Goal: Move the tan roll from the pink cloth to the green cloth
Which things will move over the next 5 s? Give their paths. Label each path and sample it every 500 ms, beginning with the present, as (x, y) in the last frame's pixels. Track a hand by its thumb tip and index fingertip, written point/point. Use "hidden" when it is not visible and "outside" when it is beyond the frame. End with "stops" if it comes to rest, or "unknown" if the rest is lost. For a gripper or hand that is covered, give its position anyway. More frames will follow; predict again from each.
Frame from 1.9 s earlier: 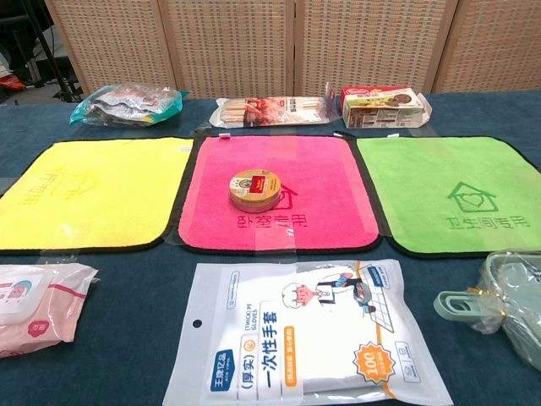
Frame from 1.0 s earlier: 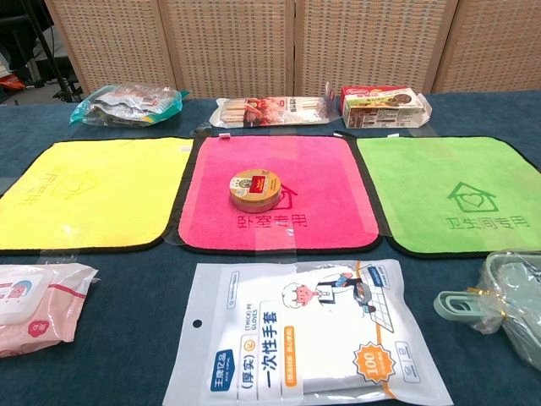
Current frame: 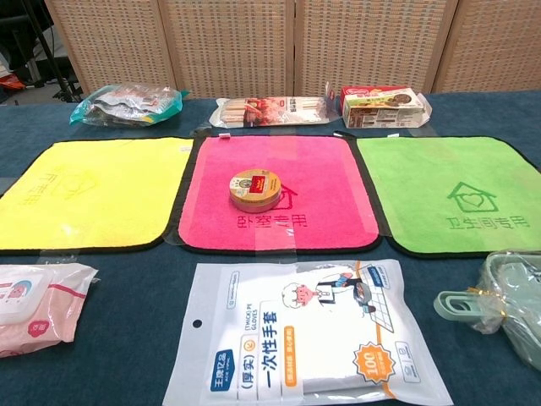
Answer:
silver five-fingered robot hand: outside (533, 169)/(476, 88) (434, 124)/(363, 78) (385, 140)/(318, 105) (348, 155)/(289, 128) (306, 158)/(252, 140) (265, 156)/(213, 144) (233, 161)/(187, 150) (219, 167)/(178, 156) (222, 174)/(183, 165) (237, 181)/(198, 174)

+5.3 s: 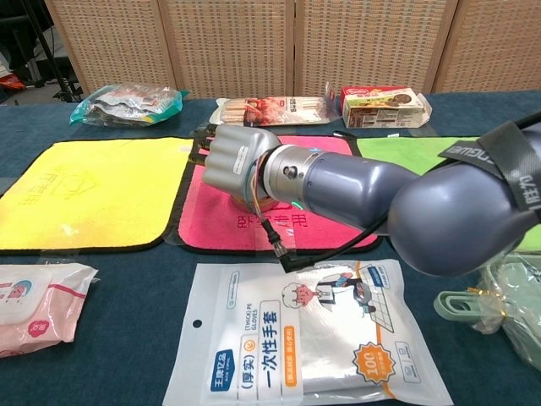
round tan roll with red label: (255, 190) (263, 191) (272, 192) (277, 192) (279, 190) (288, 186) (301, 181) (312, 179) (327, 177) (347, 174) (372, 173)
silver five-fingered robot hand: (248, 184)/(210, 176) (264, 186)/(227, 180) (275, 188)/(236, 183) (273, 191)/(235, 186) (269, 192)/(233, 187) (280, 187)/(242, 182) (294, 181)/(256, 175) (310, 179)/(272, 173) (329, 175)/(290, 168) (352, 171)/(313, 164) (380, 168)/(339, 161)

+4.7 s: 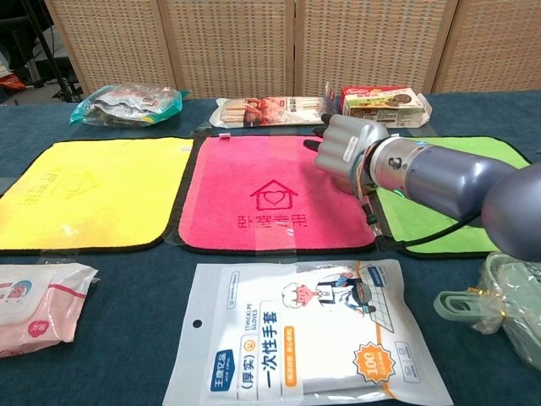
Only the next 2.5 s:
round tan roll with red label: (356, 173) (383, 173) (409, 172) (428, 173) stops
silver five-fingered robot hand: (363, 169)/(323, 162) (391, 168)/(349, 160) (420, 165)/(376, 156) (445, 167)/(400, 146) (413, 132)/(380, 113) (450, 135)/(413, 84)

